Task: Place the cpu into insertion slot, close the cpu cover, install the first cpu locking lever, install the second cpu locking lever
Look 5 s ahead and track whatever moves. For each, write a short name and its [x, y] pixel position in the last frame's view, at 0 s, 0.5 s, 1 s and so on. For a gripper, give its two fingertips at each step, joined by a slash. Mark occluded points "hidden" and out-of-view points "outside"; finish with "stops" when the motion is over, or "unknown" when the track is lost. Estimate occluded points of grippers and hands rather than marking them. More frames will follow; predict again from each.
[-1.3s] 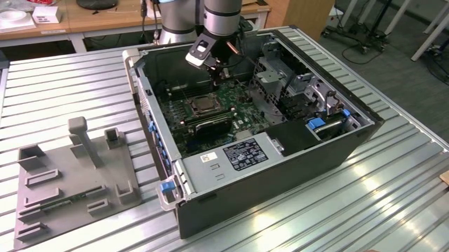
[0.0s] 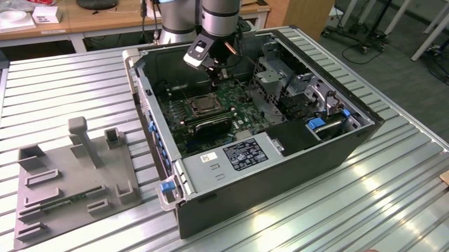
metal cpu locking lever: [216, 96] [214, 97] [213, 98] [212, 99] [211, 100] stops
gripper: [215, 93]/[215, 93] [212, 94]/[212, 94] [209, 95]/[209, 95] [207, 97]/[207, 97] [204, 98]/[204, 97] [202, 99]/[202, 99] [200, 100]/[200, 100] stops

